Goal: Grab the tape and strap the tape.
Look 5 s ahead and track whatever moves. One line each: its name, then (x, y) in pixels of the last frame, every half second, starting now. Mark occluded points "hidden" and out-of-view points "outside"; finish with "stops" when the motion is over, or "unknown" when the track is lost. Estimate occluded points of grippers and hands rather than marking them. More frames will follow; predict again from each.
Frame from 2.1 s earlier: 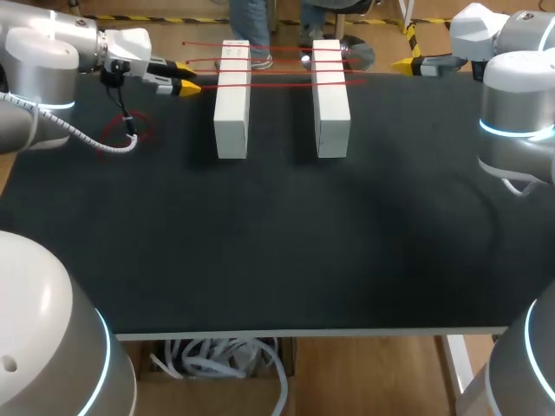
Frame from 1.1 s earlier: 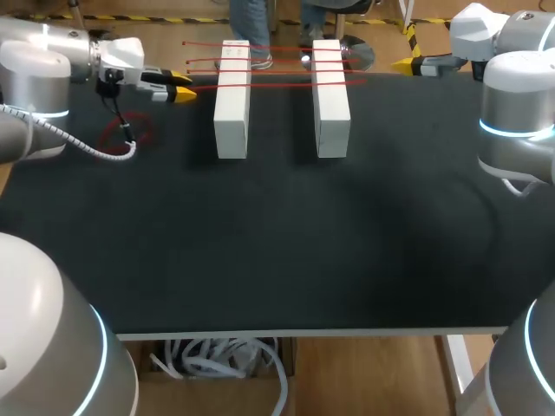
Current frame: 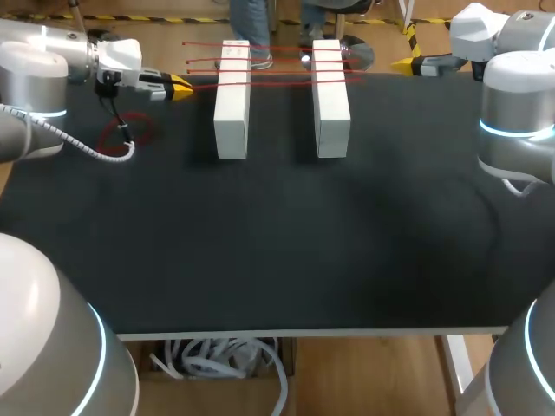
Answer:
red zip tie: (274, 83) (277, 91) (278, 80) (283, 57) (288, 34) (294, 20) (302, 12) (309, 3) (315, 0) (319, 0) (323, 0)
robot's left gripper: (185, 87) (185, 88) (185, 72) (192, 53) (209, 37) (220, 15) (223, 8) (226, 4) outside stops

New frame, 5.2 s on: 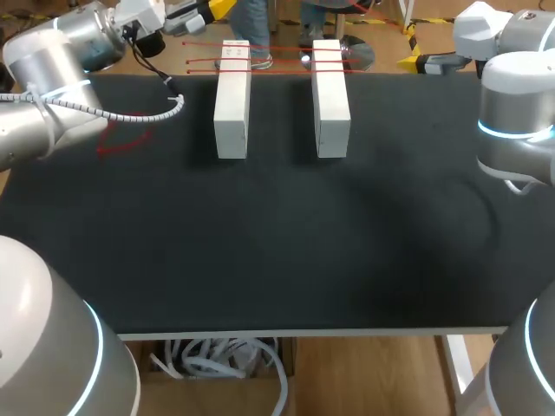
robot's right gripper: (428, 42) (430, 43) (427, 41) (417, 41) (413, 37) (416, 37) (414, 37) (409, 32) (399, 28) (395, 21) (383, 20)

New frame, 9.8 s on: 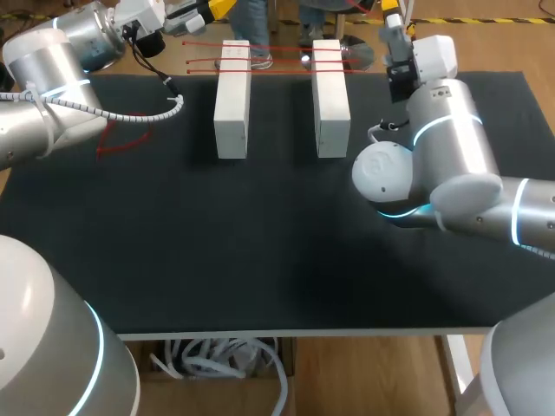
red zip tie: (321, 0) (325, 0) (334, 3) (334, 4) (334, 5) (333, 7) (326, 17) (320, 27) (317, 32) (318, 36) (319, 40)
robot's left gripper: outside outside outside outside outside (230, 1) outside outside outside outside outside

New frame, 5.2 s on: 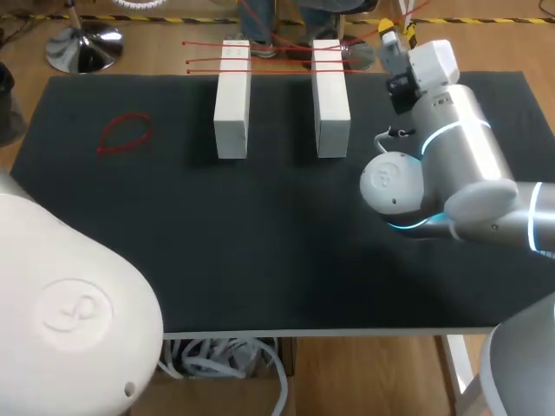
red zip tie: (320, 42) (321, 45) (322, 49) (322, 48) (322, 47) (319, 44) (319, 39) (321, 36) (316, 39) (307, 41) (298, 41)
robot's right gripper: (386, 28) (387, 29) (381, 30) (384, 29) (386, 29) (387, 19) (386, 12) (388, 10) (377, 8) (376, 8) outside

